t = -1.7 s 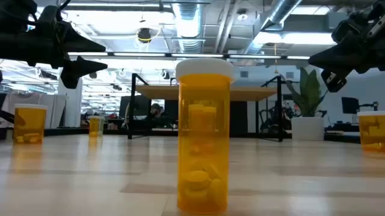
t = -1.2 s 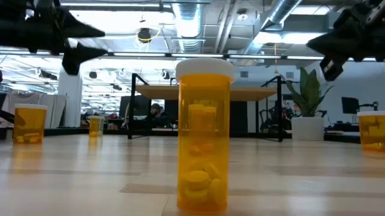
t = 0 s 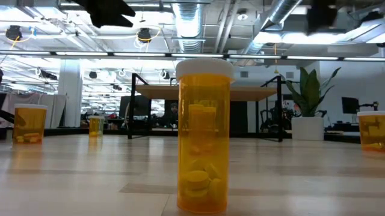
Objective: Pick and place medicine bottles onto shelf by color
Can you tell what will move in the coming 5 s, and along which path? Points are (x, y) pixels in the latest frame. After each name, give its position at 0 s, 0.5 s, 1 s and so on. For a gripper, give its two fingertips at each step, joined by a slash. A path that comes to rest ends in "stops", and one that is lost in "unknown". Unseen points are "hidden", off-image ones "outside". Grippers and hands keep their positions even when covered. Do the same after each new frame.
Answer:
amber pill bottle with white cap: (374, 131) (374, 131) (374, 131) (374, 131) (374, 131) (376, 131) (373, 123) (339, 81) (264, 45) (246, 61) (251, 76)
robot's left gripper: (133, 27)/(135, 17) (139, 34)/(141, 26) (138, 36)/(141, 26) (138, 36)/(142, 25) (138, 36)/(142, 25) (138, 37)/(141, 26) (138, 37)/(141, 26) (138, 36)/(141, 26) (140, 33)/(144, 20) (141, 29)/(148, 16) (141, 29)/(148, 16)
robot's right gripper: (310, 22)/(308, 38) (362, 57)/(365, 66) (372, 99)/(384, 101) (372, 108)/outside (366, 107)/(381, 111) (370, 121)/outside (378, 120)/outside (335, 62)/(344, 71) (261, 33)/(261, 41) (254, 57)/(249, 59) (257, 70)/(254, 72)

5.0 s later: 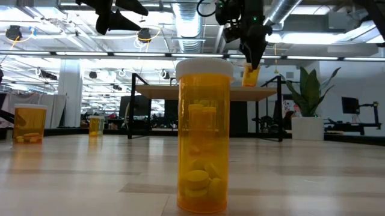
robot's right gripper: (257, 70)/(254, 72) (259, 71)/(255, 73) (259, 71)/(255, 73) (259, 71)/(255, 73) (254, 72)/(250, 73) (250, 72)/(246, 73) (255, 70)/(252, 71) (254, 69)/(252, 71) (252, 69)/(251, 72) (262, 43)/(260, 50) (248, 32)/(248, 34)

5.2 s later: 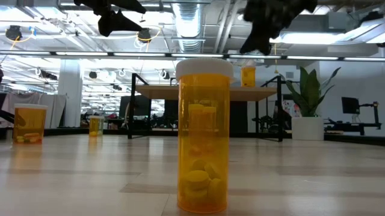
robot's left gripper: (142, 29)/(146, 14) (142, 29)/(145, 14) (142, 29)/(145, 14) (142, 29)/(145, 14) (142, 30)/(146, 14) (142, 30)/(146, 15) (142, 30)/(146, 14) (161, 36)/(158, 21) (195, 72)/(193, 63) (198, 98)/(194, 92) (196, 116)/(193, 117)
robot's right gripper: (240, 52)/(240, 52) (240, 69)/(240, 69) (242, 73)/(242, 73) (243, 75)/(243, 75) (245, 79)/(245, 79) (249, 76)/(249, 76) (247, 81)/(247, 81) (256, 52)/(256, 52) (277, 21)/(277, 21) (280, 16)/(280, 16) (279, 19)/(278, 19)

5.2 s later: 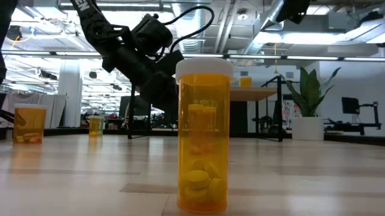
amber pill bottle with white cap: hidden hidden hidden hidden hidden hidden (217, 40) (202, 62) hidden hidden hidden
robot's left gripper: (196, 117)/(193, 119) (199, 114)/(198, 112) (203, 115)/(202, 113) (201, 117)/(201, 115) (201, 116)/(201, 115) (211, 72)/(214, 64) (217, 33)/(222, 27) (200, 61)/(205, 57) (196, 66)/(200, 63) stops

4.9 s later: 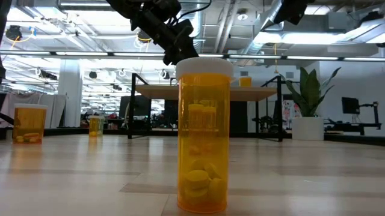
amber pill bottle with white cap: hidden hidden hidden hidden hidden hidden (218, 62) (228, 66) (245, 74) (249, 76) (250, 77)
robot's left gripper: (196, 69)/(202, 65) (180, 39)/(184, 32) (155, 27)/(158, 18) (152, 26)/(153, 17) (151, 27)/(153, 18) (151, 27)/(153, 18) (150, 28)/(153, 20) (150, 29)/(153, 20) (151, 25)/(155, 16) stops
robot's right gripper: (276, 22)/(275, 22) (236, 14)/(236, 15) (192, 33)/(203, 46) (187, 57)/(206, 66) (184, 71)/(203, 77) (189, 72)/(203, 75) (202, 71)/(212, 73) (237, 62)/(246, 63) (242, 72)/(252, 74) (243, 76)/(253, 77) (244, 76)/(254, 78)

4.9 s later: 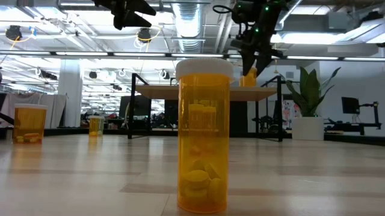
robot's left gripper: (151, 26)/(155, 15) (151, 26)/(155, 16) (151, 26)/(155, 15) (151, 26)/(155, 15) (151, 26)/(155, 16) (132, 35)/(131, 24) (60, 66)/(33, 50) (45, 97)/(12, 90) (45, 113)/(15, 112) (45, 116)/(17, 116) (41, 116)/(17, 115)
robot's right gripper: (244, 76)/(254, 78) (244, 76)/(254, 78) (244, 76)/(254, 78) (243, 76)/(255, 78) (242, 73)/(255, 75) (248, 48)/(260, 52) (270, 24)/(275, 33) outside/(292, 13) (294, 6)/(295, 20) stops

